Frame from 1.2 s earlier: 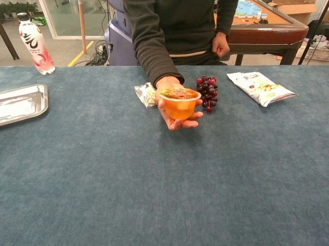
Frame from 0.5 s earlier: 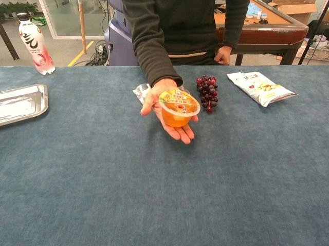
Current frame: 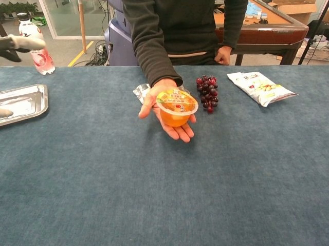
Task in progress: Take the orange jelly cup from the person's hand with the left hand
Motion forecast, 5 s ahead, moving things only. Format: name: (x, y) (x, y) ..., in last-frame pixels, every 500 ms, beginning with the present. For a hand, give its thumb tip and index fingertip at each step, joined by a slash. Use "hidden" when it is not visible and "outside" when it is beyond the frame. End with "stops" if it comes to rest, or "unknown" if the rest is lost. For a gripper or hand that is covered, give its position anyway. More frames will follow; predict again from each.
orange jelly cup: (177, 107) (176, 107) (176, 107) (176, 107) (175, 106) (161, 98) (124, 87) (100, 108) (95, 115) (90, 118) (87, 119)
left robot hand: (12, 113)/(45, 45) (98, 114)/(142, 57) (145, 114)/(189, 70) (162, 119)/(205, 83) (168, 125)/(202, 99) (158, 120)/(180, 100) (121, 108)/(143, 89) (97, 127)/(119, 108) (88, 120)/(115, 90) (57, 103)/(81, 60) outside
human hand on the left: (141, 116)/(177, 138) (140, 117)/(175, 138) (139, 119)/(174, 137) (140, 120)/(174, 137) (140, 120)/(173, 137) (140, 121)/(173, 134) (142, 122)/(174, 130) (143, 122)/(175, 129) (143, 122)/(176, 128) stops

